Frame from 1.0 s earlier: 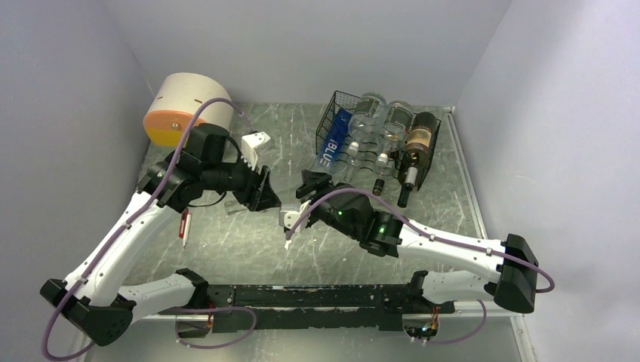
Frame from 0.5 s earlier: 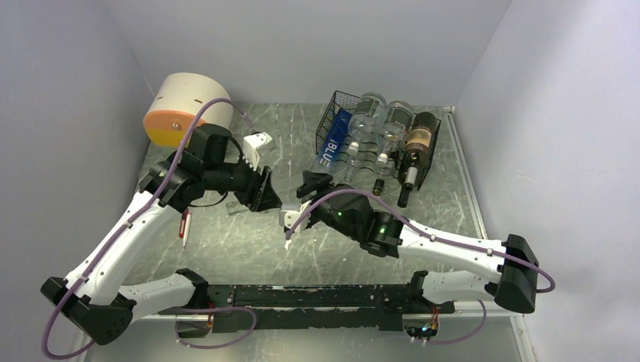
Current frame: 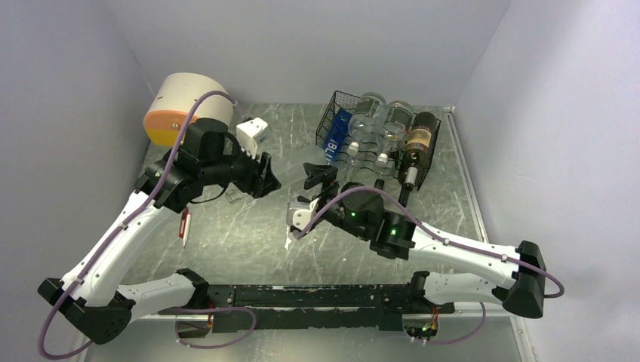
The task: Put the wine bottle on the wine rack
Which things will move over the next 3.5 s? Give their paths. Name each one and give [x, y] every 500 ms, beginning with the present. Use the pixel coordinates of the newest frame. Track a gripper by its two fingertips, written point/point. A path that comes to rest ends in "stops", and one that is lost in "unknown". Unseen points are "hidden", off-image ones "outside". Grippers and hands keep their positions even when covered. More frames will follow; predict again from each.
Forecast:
clear glass wine bottle: [275, 178] [299, 149] [321, 129] [330, 123] [332, 126] [334, 129] stops
robot's left gripper: [267, 173]/[280, 184] [284, 150]/[299, 158] [309, 129]/[325, 132] [322, 125]/[338, 127] [326, 125]/[342, 126] [325, 120]/[348, 124] [319, 110]/[343, 115] [262, 130]/[292, 137]
robot's right gripper: [297, 196]/[303, 165] [314, 173]/[341, 148] [336, 169]/[360, 158] [335, 174]/[358, 165] [339, 177]/[361, 169] [337, 179]/[361, 172] [352, 178]/[377, 174] [394, 177]/[424, 184]

